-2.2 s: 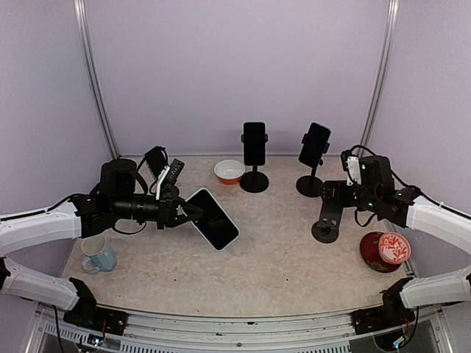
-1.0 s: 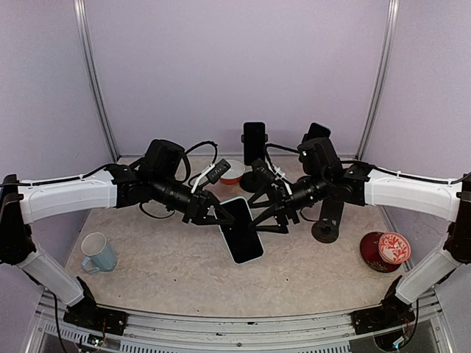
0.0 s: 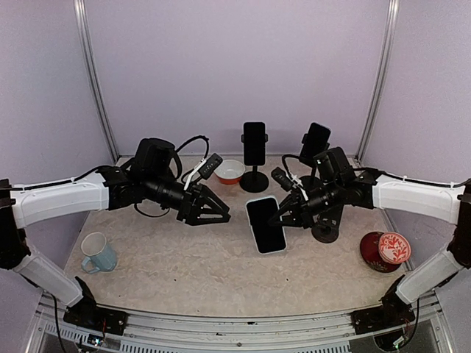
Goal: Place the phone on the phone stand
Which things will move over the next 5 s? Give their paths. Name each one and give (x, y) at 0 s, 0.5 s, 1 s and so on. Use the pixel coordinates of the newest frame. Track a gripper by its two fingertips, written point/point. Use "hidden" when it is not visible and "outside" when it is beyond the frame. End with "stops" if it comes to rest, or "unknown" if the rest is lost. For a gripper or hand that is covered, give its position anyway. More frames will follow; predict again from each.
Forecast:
black phone with pale blue case: (266, 225) (293, 213) (315, 202) (327, 196) (334, 194) (333, 199) (333, 201) (334, 197) (335, 193) (333, 191) (331, 190)
short dark grey phone stand: (328, 218) (328, 218) (328, 218) (328, 218) (327, 217) (327, 217) (328, 216) (331, 213) (333, 210) stops
robot's left gripper: (228, 211)/(229, 219) (222, 208)/(224, 222) (220, 206)/(222, 220) (219, 203)/(220, 216) (214, 197)/(213, 210) (212, 196)/(210, 209) (213, 197)/(210, 209) (213, 199)/(211, 210) (214, 200)/(211, 212) (214, 202)/(212, 215) (217, 205)/(215, 218)
robot's right gripper: (269, 222)/(269, 221) (297, 208)/(298, 207) (317, 199)/(318, 198) (336, 189)/(337, 188) (336, 193)/(337, 192) (336, 196)/(337, 195) (337, 200)/(338, 200) (337, 199)/(338, 198) (339, 190)/(340, 190) (337, 191)/(338, 190) (334, 188)/(335, 187)

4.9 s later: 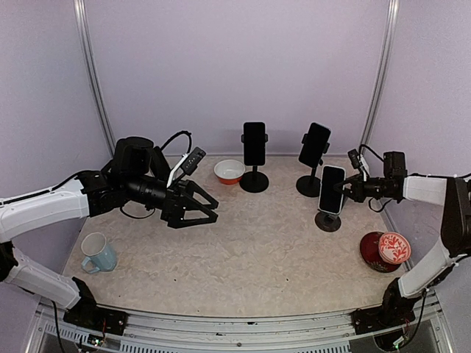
black phone with pale blue case: (332, 190) (331, 192) (330, 193) (337, 186) (344, 177) (355, 179) (354, 185) (344, 186) (350, 168) (344, 177) (338, 187)
robot's right gripper: (335, 187)/(336, 186) (333, 188)/(334, 187) (332, 191)/(333, 190) (336, 182)/(336, 181) (347, 164)/(348, 164) (369, 167)/(371, 167) (359, 184)/(360, 184) (341, 189)/(343, 189) (351, 165)/(353, 164) (330, 193)/(332, 193) (334, 189)/(336, 189)

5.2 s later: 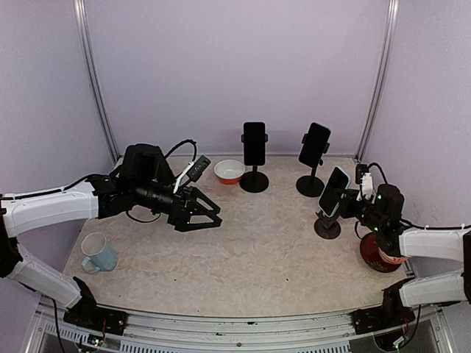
black phone with pale blue case: (335, 192) (336, 196) (336, 202) stops
robot's left gripper: (219, 211)/(220, 223) (221, 214)/(223, 225) (223, 213)/(224, 224) (223, 212)/(224, 223) (222, 211)/(223, 222) (223, 212)/(224, 223) (223, 212)/(224, 223) (223, 212)/(224, 223) (223, 212)/(224, 223) (220, 215)/(221, 227) (214, 228)/(214, 242)
robot's right gripper: (336, 190)/(338, 190) (338, 193)/(340, 193) (338, 201)/(340, 201) (338, 201)/(340, 201) (338, 200)/(340, 200) (336, 200)/(338, 200) (335, 200)/(340, 200) (333, 199)/(343, 199) (332, 185)/(354, 185) (342, 162)/(362, 170) (342, 177)/(360, 191)

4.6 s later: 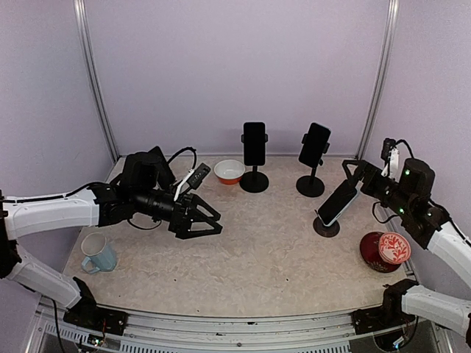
black phone with pale blue case: (337, 203) (337, 203) (337, 203) (336, 202) (335, 201) (337, 202) (336, 202) (331, 199) (318, 179) (317, 178) (324, 190)
short dark grey phone stand: (329, 215) (329, 215) (329, 215) (329, 215) (329, 215) (329, 215) (329, 215) (325, 213) (313, 194) (314, 193) (322, 205)
robot's left gripper: (219, 217)/(220, 230) (213, 229)/(214, 243) (206, 240)/(207, 255) (210, 241)/(213, 254) (211, 244)/(215, 257) (211, 244)/(216, 257) (211, 242)/(215, 256) (211, 242)/(214, 255) (210, 240)/(213, 254) (207, 242)/(210, 256) (207, 234)/(211, 250)
robot's right gripper: (344, 162)/(363, 172) (342, 181)/(360, 196) (335, 203)/(351, 216) (326, 208)/(340, 218) (321, 204)/(334, 212) (323, 211)/(334, 218) (327, 213)/(333, 216) (325, 213)/(326, 214) (321, 190)/(323, 190) (310, 191)/(311, 191) (324, 198)/(325, 198)

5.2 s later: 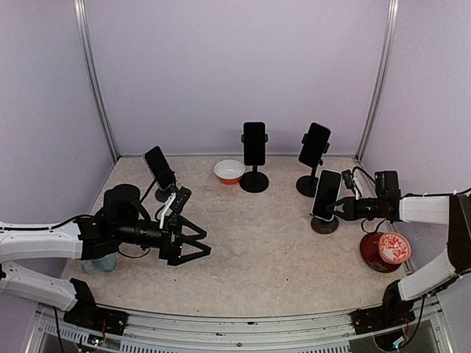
black phone with pale blue case: (327, 196) (330, 199) (331, 200) (331, 200) (331, 200) (331, 200) (334, 203) (334, 199) (333, 201) stops
robot's right gripper: (328, 208)/(329, 208) (327, 211)/(333, 211) (331, 205)/(343, 204) (340, 198)/(360, 198) (339, 172)/(358, 174) (331, 178)/(338, 179) (336, 179)/(338, 179) (339, 179)/(341, 179) (338, 182)/(340, 182) (338, 182)/(340, 182) (333, 181)/(348, 179)

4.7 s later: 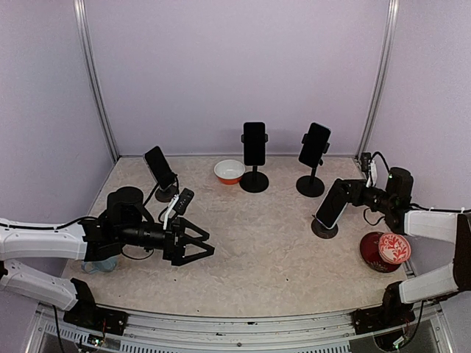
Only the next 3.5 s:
robot's left gripper: (208, 236)/(213, 251) (208, 239)/(212, 254) (208, 241)/(213, 255) (209, 243)/(215, 256) (213, 244)/(219, 259) (204, 225)/(215, 243) (155, 160)/(174, 163) (124, 153)/(146, 149)
robot's right gripper: (336, 182)/(342, 182) (337, 178)/(354, 177) (347, 174)/(368, 176) (348, 176)/(368, 179) (350, 182)/(371, 183) (366, 157)/(390, 161) (375, 158)/(400, 160) (376, 161)/(401, 165)

